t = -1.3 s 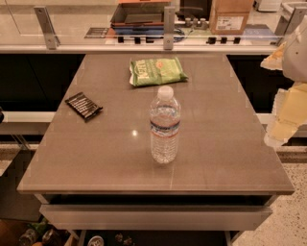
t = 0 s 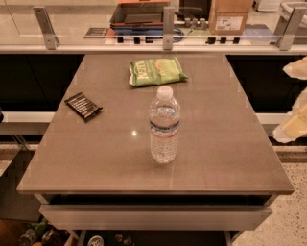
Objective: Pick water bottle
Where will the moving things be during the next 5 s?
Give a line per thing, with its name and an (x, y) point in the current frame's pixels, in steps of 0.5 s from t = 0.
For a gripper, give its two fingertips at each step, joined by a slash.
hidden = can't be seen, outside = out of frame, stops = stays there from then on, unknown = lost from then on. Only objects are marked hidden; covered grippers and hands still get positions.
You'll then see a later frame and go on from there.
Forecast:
robot gripper: (284, 69)/(276, 136) (270, 80)/(262, 150) (256, 90)/(249, 165) (242, 99)/(235, 176) (229, 106)/(222, 179) (216, 113)/(208, 182) (205, 114)/(195, 179) (194, 111)/(182, 173) (185, 108)/(169, 167) (175, 105)/(159, 160) (165, 101)/(149, 153)

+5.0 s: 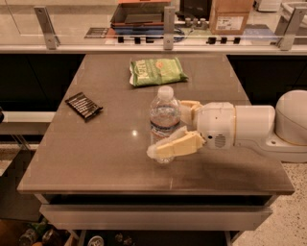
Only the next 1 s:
clear plastic water bottle: (165, 126) (163, 124) (159, 120)
robot gripper: (165, 101)/(149, 153) (154, 109)/(143, 136) (151, 107)/(140, 128)

